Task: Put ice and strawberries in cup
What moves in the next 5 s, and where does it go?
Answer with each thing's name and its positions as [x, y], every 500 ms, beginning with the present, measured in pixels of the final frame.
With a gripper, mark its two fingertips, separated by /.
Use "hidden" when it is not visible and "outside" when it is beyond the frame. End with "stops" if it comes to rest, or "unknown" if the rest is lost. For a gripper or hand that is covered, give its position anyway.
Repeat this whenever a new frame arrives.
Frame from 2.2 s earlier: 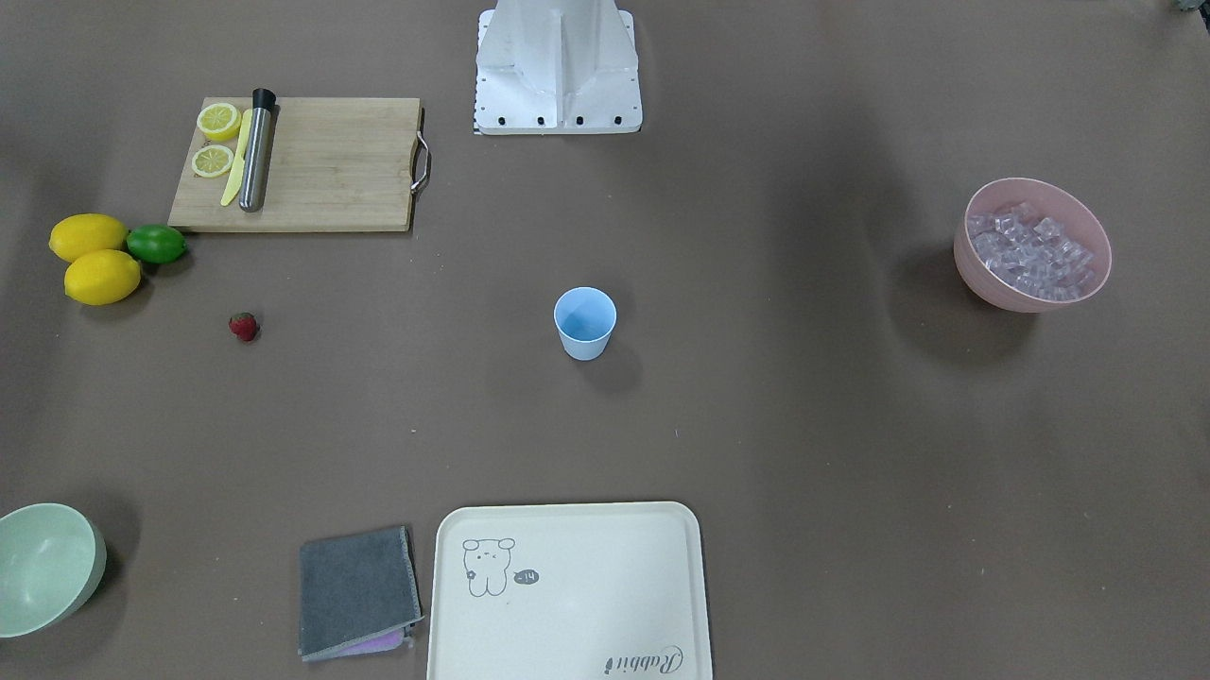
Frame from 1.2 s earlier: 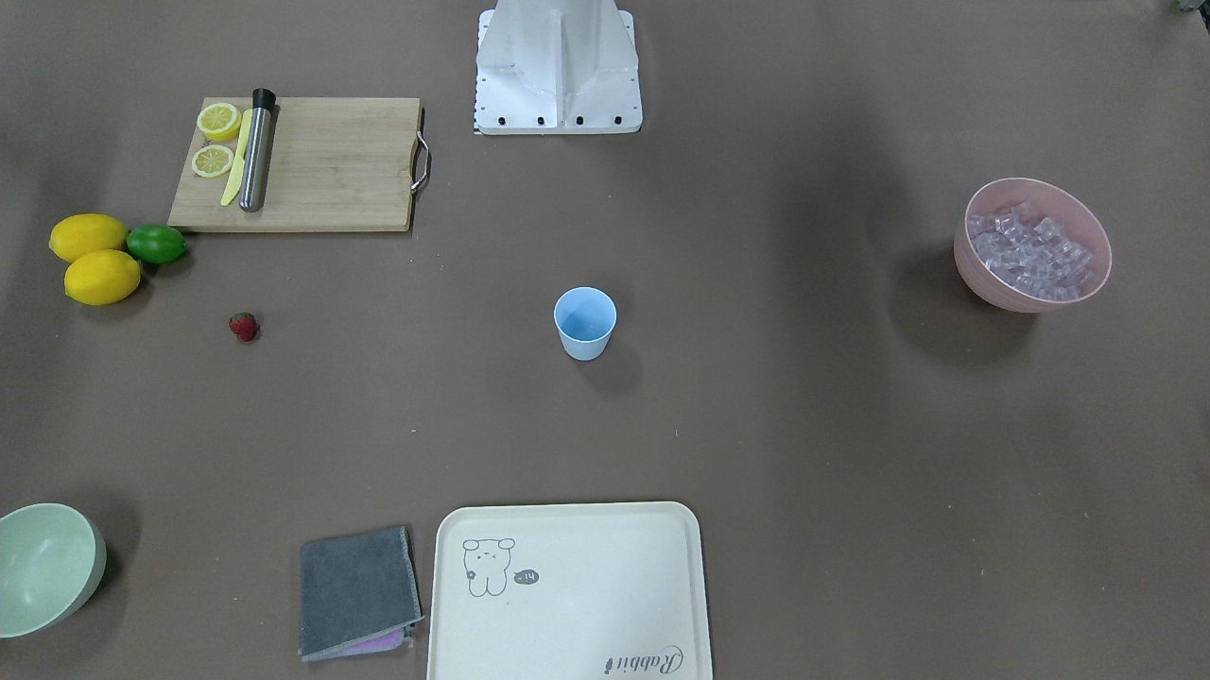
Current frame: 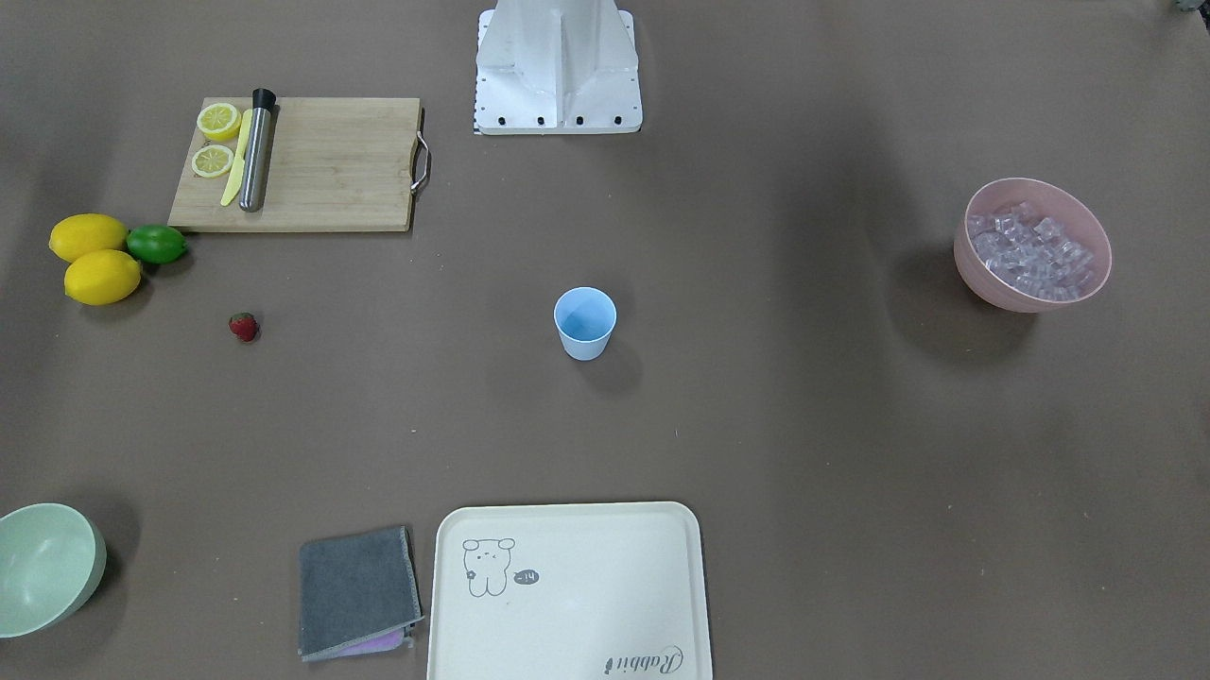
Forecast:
robot's left gripper: outside outside outside outside outside outside/[1198, 214] [1176, 221]/[1120, 228] [1132, 225]/[1083, 235] [1101, 227]/[1054, 236] [1086, 228]/[1042, 237] [1085, 222]/[1047, 230]

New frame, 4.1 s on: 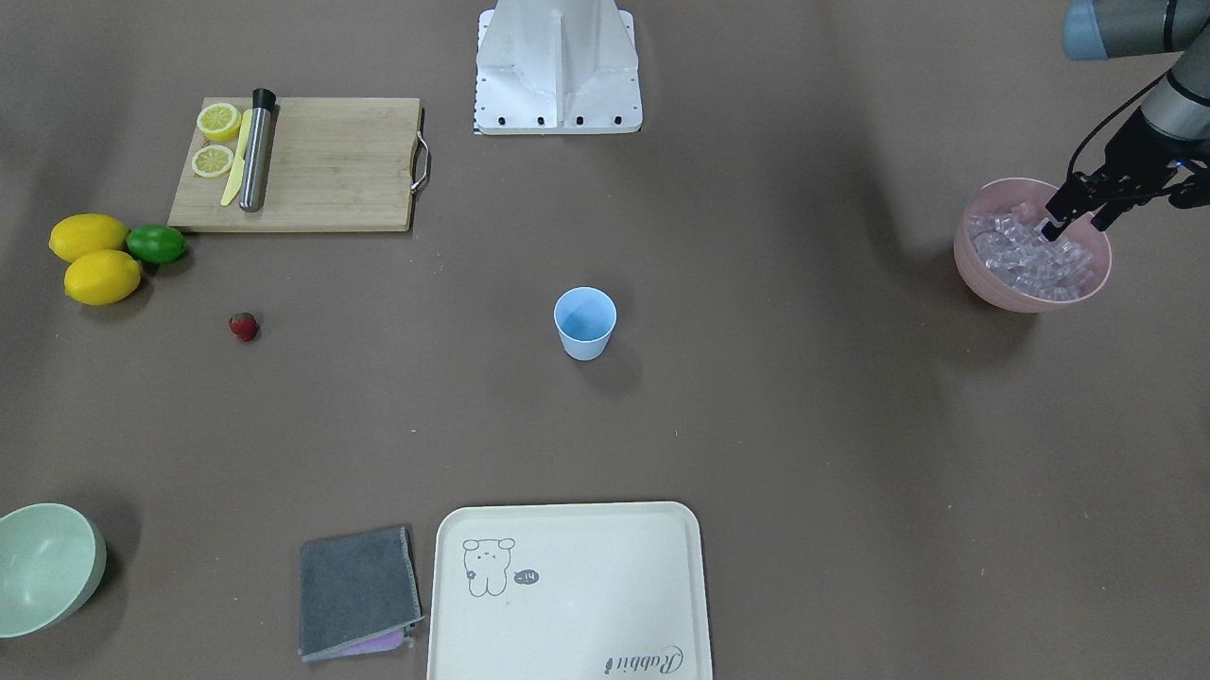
clear ice cube: [1046, 230] [1049, 231] [1053, 232] [1057, 232] [1055, 232] [1053, 231] [1044, 232] [1017, 237] [990, 243] [858, 259] [704, 277]
robot's left gripper: [1095, 228]/[1049, 237] [1087, 226]/[1043, 235] [1084, 222]/[1046, 230] [1075, 229]/[1039, 235] [1068, 228]/[1035, 234] [1068, 227]/[1039, 232] [1050, 228]/[1037, 230] [1053, 210]/[1039, 211] [1011, 242]/[995, 243] [861, 274]/[844, 276] [697, 287]/[679, 289]

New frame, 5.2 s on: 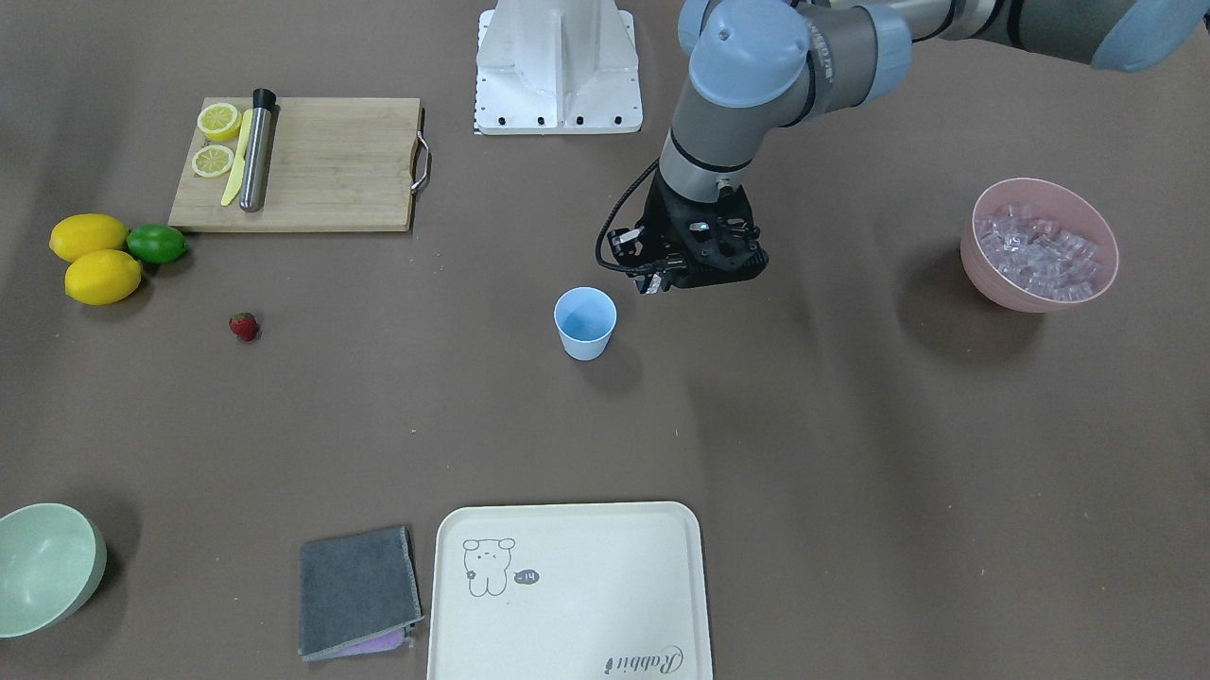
clear ice cube: [650, 283] [626, 301] [602, 318] [584, 331] stops
robot's left gripper: [662, 288]/[644, 291] [615, 317]/[598, 319] [600, 317]/[582, 319] [645, 316]/[580, 318] [759, 328]/[692, 315] [905, 332]/[830, 304] [1023, 313]/[946, 280] [1087, 279]/[1021, 239] [1136, 275]/[1075, 234] [1124, 274]/[1072, 235] [1111, 262]/[1064, 224]

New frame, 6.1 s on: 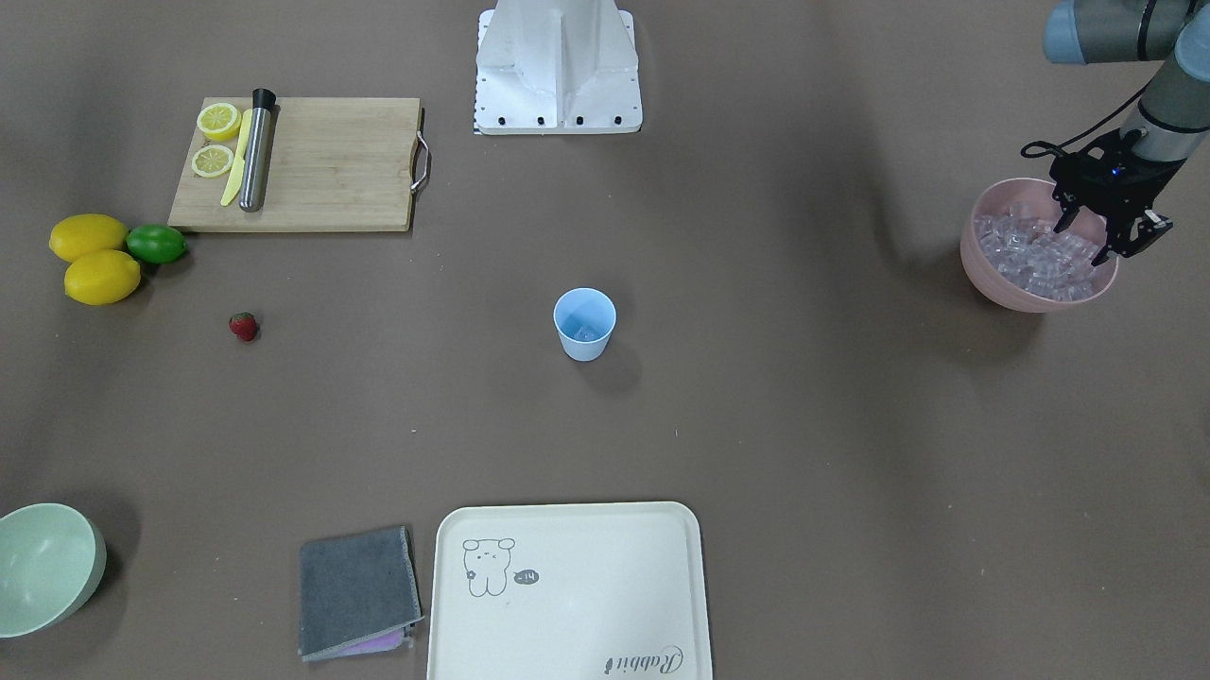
clear ice cube: [1076, 247] [1072, 245] [1068, 243] [1020, 252] [935, 270] [851, 288] [742, 269] [660, 260] [614, 272] [594, 293] [594, 321]
robot's left gripper: [1098, 262]/[1061, 231] [1086, 257]/[1064, 239] [1078, 252]/[1066, 242] [1072, 254]/[1059, 243] [1034, 287]/[1017, 277] [874, 297]/[857, 290] [730, 273]/[714, 268] [676, 256]/[659, 252] [621, 263]/[604, 260] [599, 297]/[582, 295] [620, 303]/[570, 295]

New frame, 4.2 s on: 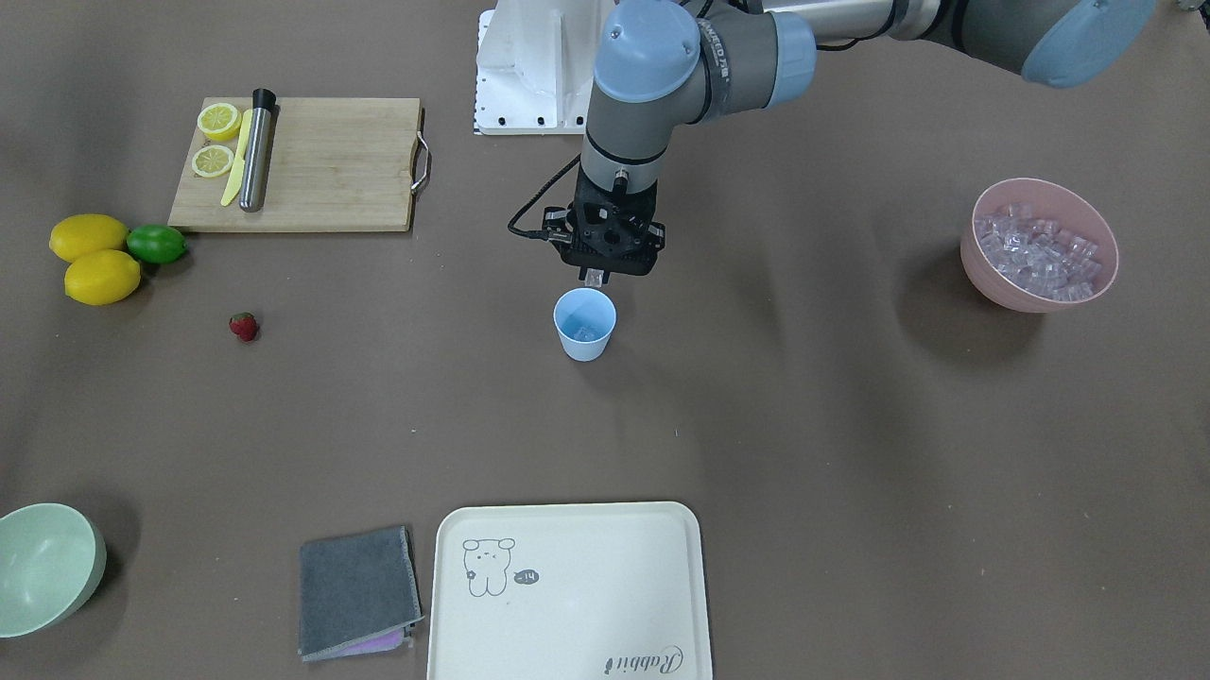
clear ice cube: [594, 278] [594, 305] [594, 331] stops
robot's left gripper: [604, 279]/[587, 276] [599, 301]/[581, 299] [660, 305]/[594, 293] [795, 300]/[726, 277] [959, 258]/[884, 237] [1107, 214]/[1034, 203] [1123, 228]/[1055, 218] [1087, 222]/[1023, 210] [1069, 207]/[1009, 196] [1061, 211]/[1002, 201] [1056, 219]/[998, 210]

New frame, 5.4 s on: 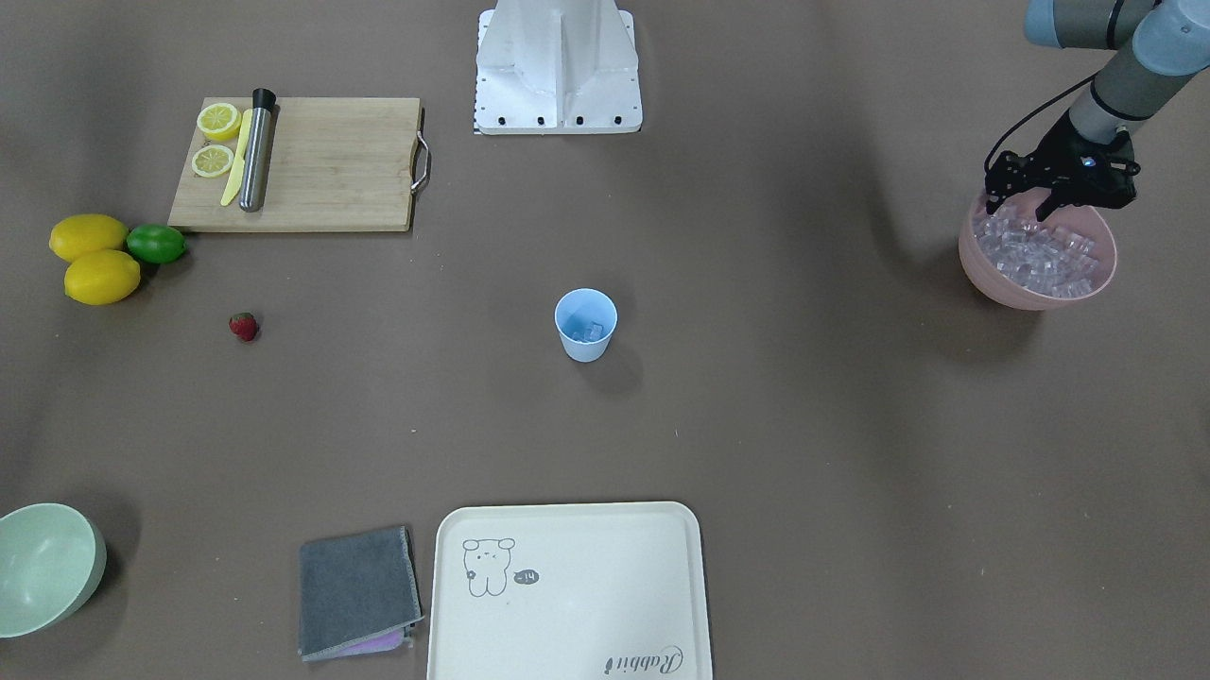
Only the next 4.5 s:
clear ice cube: [1008, 215] [1006, 213] [1005, 210] [968, 217] [836, 250] [704, 290] [573, 342] [578, 336] [584, 331] [588, 327]
robot's left gripper: [1036, 217]/[989, 211] [1018, 217]/[999, 214] [1009, 204]/[992, 201] [999, 226]/[981, 223] [892, 263]/[871, 261] [695, 294]/[673, 295] [609, 338]/[588, 340] [600, 326]/[580, 327] [617, 313]/[559, 317] [685, 265]/[618, 264]
robot's right gripper: outside outside outside outside outside outside outside outside [33, 200]/outside [166, 276]/[84, 295]

